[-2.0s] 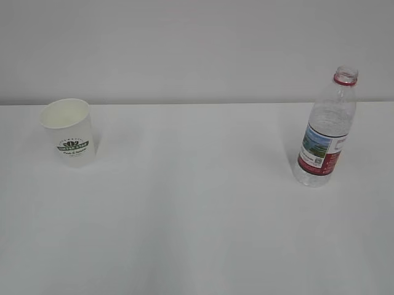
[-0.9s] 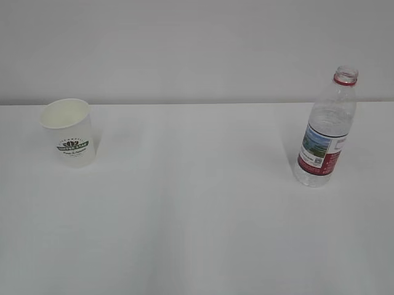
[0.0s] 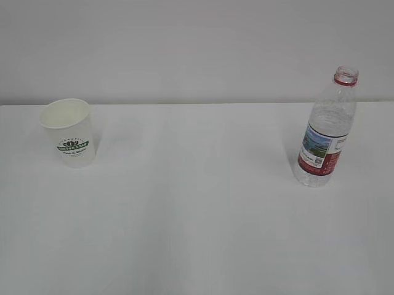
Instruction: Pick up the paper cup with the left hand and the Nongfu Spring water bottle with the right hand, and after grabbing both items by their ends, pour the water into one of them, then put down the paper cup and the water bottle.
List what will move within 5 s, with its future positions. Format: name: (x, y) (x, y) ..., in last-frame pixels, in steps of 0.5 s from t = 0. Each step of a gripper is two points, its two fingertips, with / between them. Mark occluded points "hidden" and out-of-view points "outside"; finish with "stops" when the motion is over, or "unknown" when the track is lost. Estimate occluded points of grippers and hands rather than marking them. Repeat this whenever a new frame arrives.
robot's left gripper: outside outside outside outside outside outside outside outside/(9, 139) outside/(10, 163) outside/(21, 207) (11, 220)/(36, 222)
robot's right gripper: outside outside outside outside outside outside outside (391, 93)/outside (377, 122)/outside (371, 161)/outside (363, 180)/outside

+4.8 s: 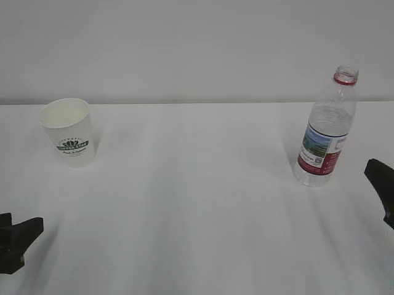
robot's left gripper: (11, 220)/(36, 223) (11, 219)/(36, 222) (16, 200)/(41, 203) (27, 190)/(54, 195) (27, 180)/(62, 188) stops
robot's right gripper: (371, 169)/outside (354, 177)/(390, 171) (345, 192)/(379, 185) (342, 202)/(375, 196) (340, 201)/(376, 191) (334, 186)/(372, 177) (317, 177)/(355, 170) (311, 169)/(347, 165) (302, 155)/(337, 152) (295, 150)/(328, 147) (296, 146)/(325, 143)

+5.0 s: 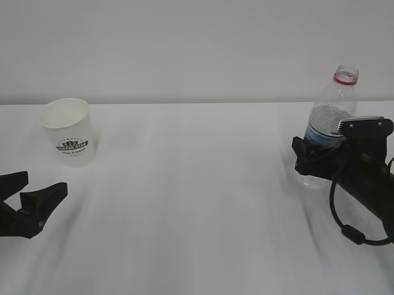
clear water bottle with red label: (325, 130) (319, 132) (323, 131) (324, 126) (328, 110) (336, 90) stops
robot's left gripper: (28, 180)/(60, 187) (27, 180)/(59, 187) (27, 180)/(59, 187) (26, 179)/(58, 186) (23, 178)/(55, 185) (27, 181)/(62, 188) (36, 161)/(71, 167) (40, 151)/(75, 155) (47, 154)/(81, 157) (57, 149)/(89, 151) (61, 138)/(92, 141)
robot's right gripper: (296, 146)/(325, 143) (288, 149)/(314, 145) (291, 149)/(319, 142) (293, 143)/(320, 135) (293, 131)/(317, 121) (301, 112)/(327, 99) stops

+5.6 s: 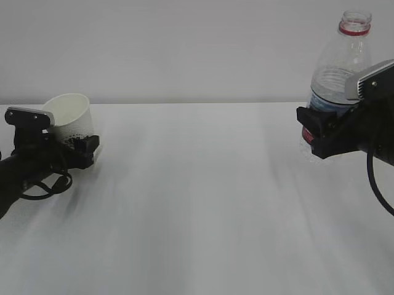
white paper cup: (71, 127) (88, 129) (104, 131) (123, 136) (166, 158) (201, 184) (214, 203) (217, 200) (229, 201) stops
clear water bottle with red label: (335, 90) (335, 92) (335, 94) (333, 96) (327, 100) (319, 105) (309, 112) (300, 102) (278, 100) (274, 97) (273, 104)
robot's left gripper: (68, 137)/(93, 140) (88, 143)/(109, 148) (109, 139)/(127, 149) (128, 142)/(140, 157) (183, 164)/(193, 187) (216, 191)/(225, 222) (221, 208)/(230, 243) (224, 207)/(232, 243) (233, 206)/(242, 243) (235, 202)/(245, 238) (232, 204)/(241, 242)
robot's right gripper: (301, 114)/(327, 101) (302, 114)/(328, 101) (303, 117)/(328, 104) (303, 119)/(328, 105) (297, 124)/(321, 109) (290, 131)/(312, 114) (281, 140)/(300, 119) (269, 132)/(287, 108) (255, 135)/(270, 107) (254, 129)/(266, 98) (255, 130)/(265, 97)

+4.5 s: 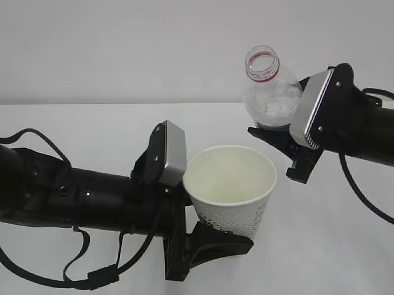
white paper cup: (230, 197) (229, 200) (231, 199) (230, 193) (231, 199) (231, 197) (229, 188) (226, 175) stops
clear water bottle with red label: (274, 96) (273, 104) (275, 96) (275, 93) (276, 90) (277, 90) (277, 90) (277, 89) (276, 82) (274, 76) (274, 73)
robot's left gripper: (235, 202)/(245, 238) (232, 204)/(241, 241) (235, 202)/(243, 241) (235, 195)/(245, 232) (236, 201)/(244, 240) (236, 201)/(244, 240) (236, 198)/(245, 236) (231, 181)/(241, 218) (230, 182)/(241, 218) (230, 183)/(242, 218) (231, 187)/(241, 223)
robot's right gripper: (253, 129)/(266, 98) (255, 130)/(265, 97) (258, 118)/(269, 85) (259, 111)/(270, 77) (261, 106)/(273, 71) (261, 104)/(272, 69) (261, 103)/(272, 69) (261, 103)/(271, 68) (259, 88)/(270, 52) (259, 83)/(269, 47) (260, 80)/(268, 44)

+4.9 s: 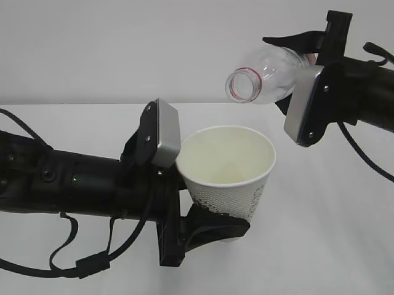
white paper cup: (225, 178) (225, 176) (224, 174) (223, 171) (222, 170) (222, 170) (222, 170) (222, 170) (223, 169) (224, 170) (225, 173)
robot's left gripper: (231, 185)/(241, 221) (230, 188)/(240, 224) (227, 182)/(239, 216) (225, 177)/(239, 209) (225, 177)/(239, 209) (225, 177)/(239, 209) (226, 177)/(238, 208) (224, 177)/(237, 209) (228, 176)/(240, 208) (228, 177)/(240, 209) (228, 180)/(240, 213)
robot's right gripper: (259, 80)/(268, 44) (260, 80)/(267, 44) (260, 79)/(267, 43) (261, 74)/(268, 37) (261, 73)/(268, 37) (262, 71)/(269, 35) stops

